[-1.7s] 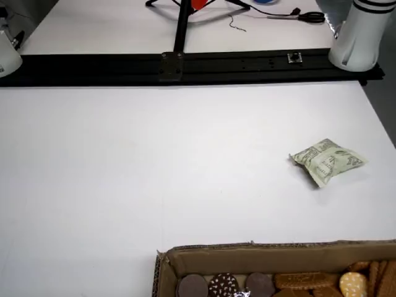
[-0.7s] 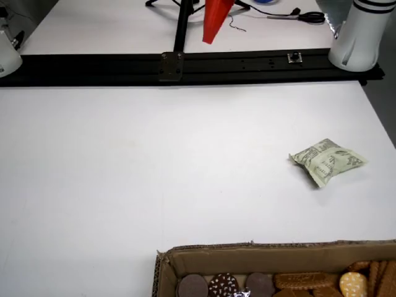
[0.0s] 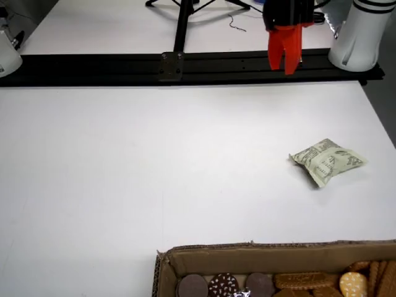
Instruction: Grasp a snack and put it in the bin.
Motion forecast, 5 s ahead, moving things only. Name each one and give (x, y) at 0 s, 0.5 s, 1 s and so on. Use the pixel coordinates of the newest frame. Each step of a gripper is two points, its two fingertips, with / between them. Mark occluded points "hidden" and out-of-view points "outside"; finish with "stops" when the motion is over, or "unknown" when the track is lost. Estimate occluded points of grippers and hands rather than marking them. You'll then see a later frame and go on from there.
pale green snack bag: (327, 161) (327, 161) (327, 161) (327, 161) (327, 161) (327, 161) (327, 161) (330, 163) (335, 166) (329, 161) (310, 152)
red two-finger gripper: (275, 69)/(289, 74) (290, 71)/(317, 81) (306, 73)/(345, 88) (311, 85)/(355, 102) (311, 102)/(353, 123) (310, 123)/(351, 146) (310, 141)/(350, 164) (313, 155)/(347, 176) (323, 161)/(344, 176) (326, 161)/(334, 169) (309, 155)/(313, 161)

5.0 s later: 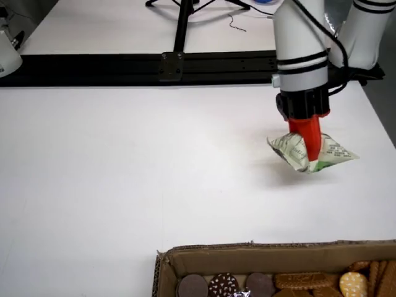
pale green snack bag: (310, 152) (295, 171) (272, 203) (249, 251) (243, 282) stops
red two-finger gripper: (309, 155)/(313, 161) (290, 173)/(293, 181) (266, 204)/(267, 213) (247, 238)/(247, 252) (251, 247)/(252, 269) (248, 235)/(249, 258) (225, 196)/(223, 216) (183, 137)/(174, 152) (164, 82)/(153, 93) (177, 43)/(169, 51) (200, 18)/(196, 25)

